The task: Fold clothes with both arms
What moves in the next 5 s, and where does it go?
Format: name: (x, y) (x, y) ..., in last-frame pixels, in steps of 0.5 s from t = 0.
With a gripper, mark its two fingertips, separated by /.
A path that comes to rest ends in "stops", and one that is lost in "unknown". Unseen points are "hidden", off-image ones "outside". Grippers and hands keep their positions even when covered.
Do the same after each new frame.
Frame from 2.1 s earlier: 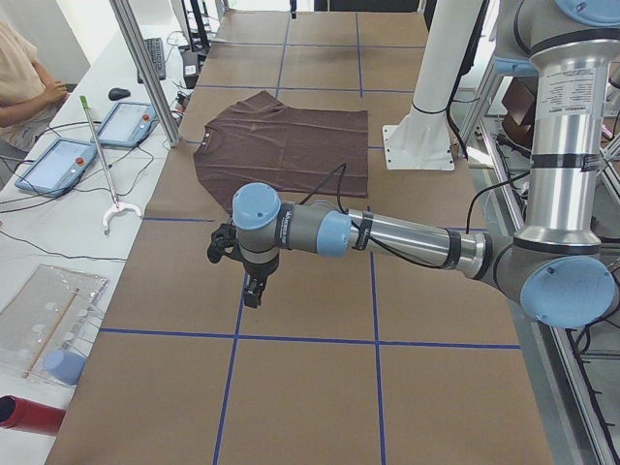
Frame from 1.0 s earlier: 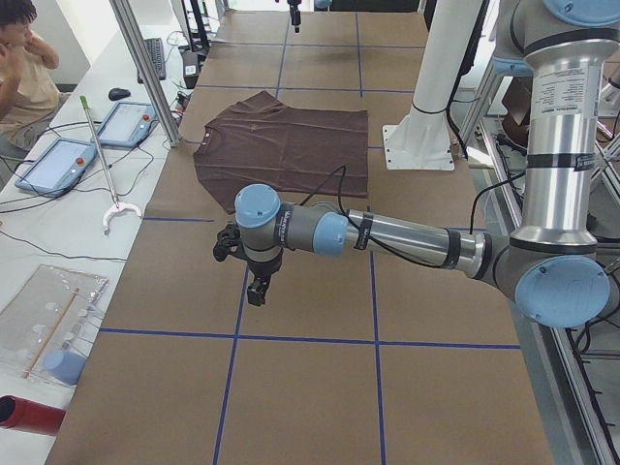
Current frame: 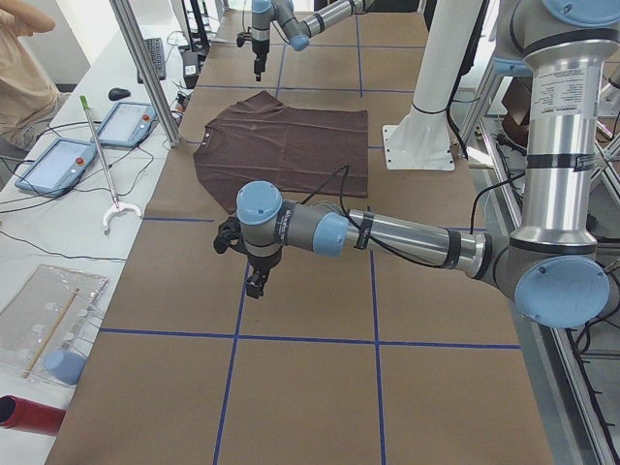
robot's left gripper: (259, 293)/(274, 264) (259, 292)/(274, 263) (259, 290)/(274, 261) (260, 287)/(274, 258) (259, 284)/(274, 254) (260, 280)/(275, 250) (263, 273)/(277, 243) (256, 248)/(267, 219) (250, 213)/(254, 188) (239, 202)/(240, 182) (226, 210)/(227, 192)
robot's right gripper: (260, 82)/(264, 73) (257, 92)/(263, 85) (262, 95)/(266, 88) (265, 94)/(266, 92) (263, 94)/(263, 94) (253, 104)/(253, 104) (245, 112)/(246, 112) (240, 114)/(246, 108) (245, 101)/(254, 94) (252, 82)/(261, 77) (258, 77)/(266, 73)

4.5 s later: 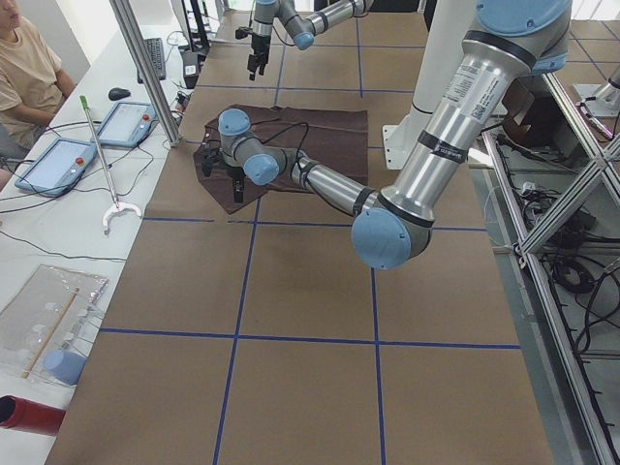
robot's left gripper: (239, 202)/(239, 182) (226, 210)/(226, 192) (227, 215)/(228, 201) (232, 215)/(233, 205) (232, 214)/(233, 206) (232, 215)/(233, 207) (232, 214)/(232, 209) (230, 194)/(230, 194) (232, 170)/(232, 170) (238, 164)/(238, 164) (236, 163)/(236, 162)
robot's right gripper: (253, 82)/(261, 76) (258, 77)/(267, 73) (262, 76)/(270, 71) (265, 74)/(273, 70) (265, 75)/(273, 70) stops

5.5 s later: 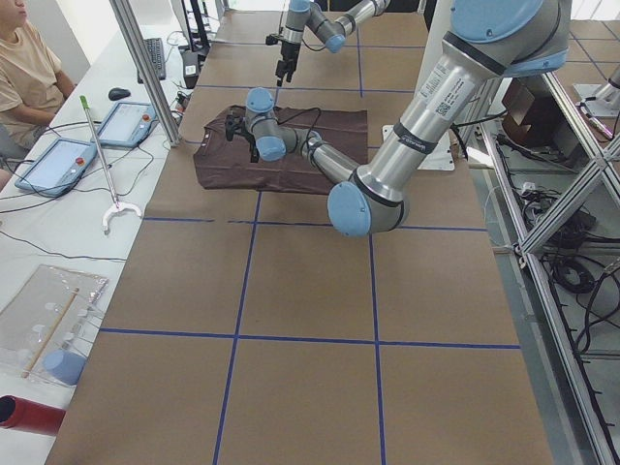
robot's left gripper: (252, 161)/(253, 145) (277, 165)/(276, 147) (285, 173)/(283, 155) (288, 173)/(286, 154) (292, 174)/(290, 155) (292, 175)/(290, 156) (311, 174)/(308, 155) (350, 191)/(344, 172) (365, 194)/(359, 178) (367, 197)/(361, 182) (366, 198)/(362, 187)
robot's right gripper: (279, 87)/(288, 82) (325, 108)/(334, 103) (357, 111)/(365, 106) (364, 113)/(371, 107) (364, 115)/(371, 110) (366, 114)/(366, 114) (365, 112)/(365, 112) stops

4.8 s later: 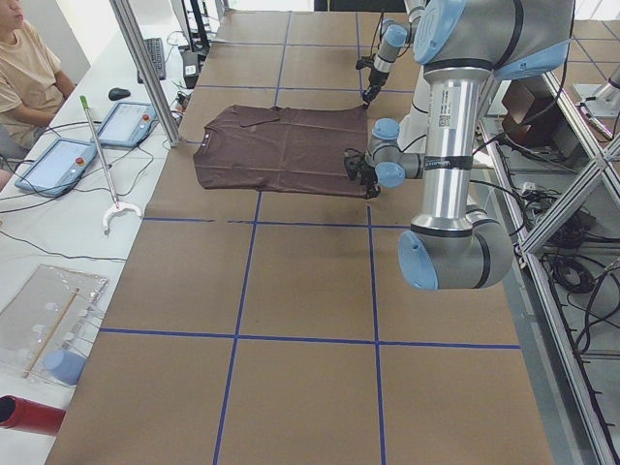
dark brown T-shirt: (282, 150) (282, 150) (290, 147) (299, 143) (289, 145) (278, 146) (272, 146) (266, 146) stops
robot's left gripper: (367, 198)/(362, 185) (365, 197)/(363, 190) (367, 180)/(367, 180) (385, 156)/(385, 156) (362, 151)/(362, 151) (301, 159)/(301, 159) (260, 165)/(260, 165) (247, 173)/(247, 173) (237, 177)/(236, 174) (240, 179)/(238, 170) (243, 179)/(242, 170)
robot's right gripper: (365, 109)/(365, 109) (365, 108)/(365, 108) (367, 106)/(367, 106) (378, 90)/(378, 90) (357, 83)/(357, 83) (305, 90)/(305, 90) (268, 90)/(268, 90) (253, 96)/(253, 95) (249, 99)/(249, 98) (254, 97)/(262, 92) (288, 96)/(297, 91)

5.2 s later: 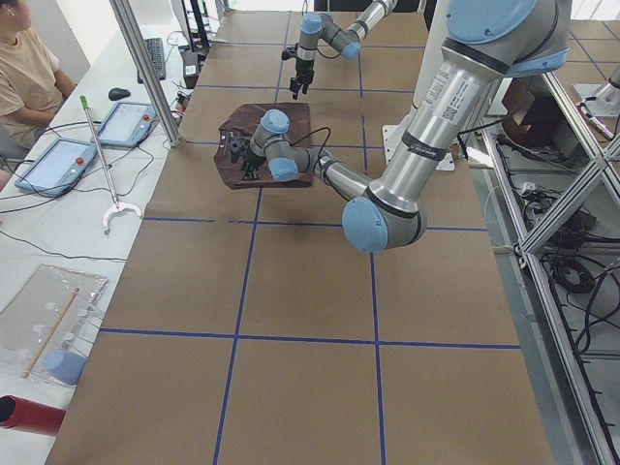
dark brown T-shirt: (265, 146) (265, 146) (265, 146) (265, 146) (269, 144) (287, 139) (307, 134) (327, 129) stops
robot's left gripper: (244, 179)/(243, 170) (245, 180)/(243, 171) (245, 181)/(244, 172) (245, 182)/(244, 173) (245, 181)/(244, 173) (251, 172)/(250, 163) (267, 165)/(265, 156) (300, 162)/(296, 152) (327, 170)/(322, 160) (333, 176)/(328, 168) (333, 176)/(329, 170)
robot's right gripper: (296, 99)/(304, 94) (302, 106)/(310, 101) (306, 108)/(311, 104) (310, 105)/(310, 105) (314, 99)/(314, 99) (346, 92)/(346, 92) (392, 91)/(393, 91) (372, 88)/(379, 81) (344, 80)/(354, 74) (339, 80)/(350, 74) (337, 78)/(348, 72)

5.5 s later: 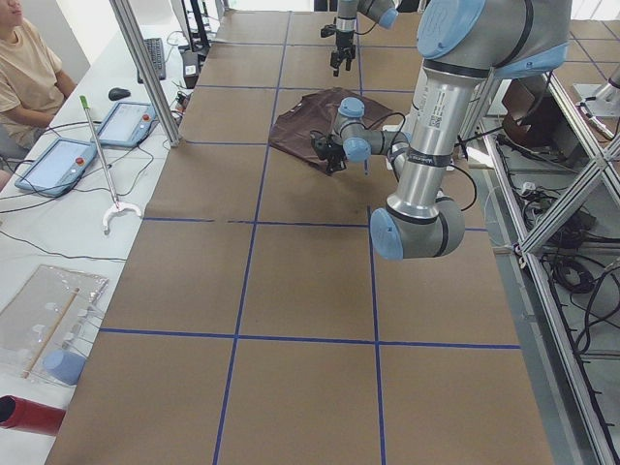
dark brown T-shirt: (329, 129) (329, 129) (329, 129) (329, 129) (329, 129) (329, 129) (328, 129) (322, 129) (308, 137) (293, 143) (284, 146)
robot's left gripper: (330, 172)/(328, 170) (327, 172)/(326, 171) (329, 172)/(326, 167) (330, 174)/(326, 167) (329, 177)/(325, 170) (329, 177)/(325, 171) (327, 170)/(327, 169) (308, 162)/(308, 161) (259, 163)/(259, 163) (221, 159)/(221, 156) (230, 155)/(229, 145)
robot's right gripper: (337, 77)/(348, 72) (337, 77)/(348, 71) (336, 77)/(347, 71) (336, 76)/(347, 71) (336, 76)/(347, 71) (336, 76)/(347, 71) (336, 76)/(347, 71) (333, 75)/(344, 70) (325, 73)/(337, 69) (317, 75)/(330, 71) (315, 92)/(326, 88)

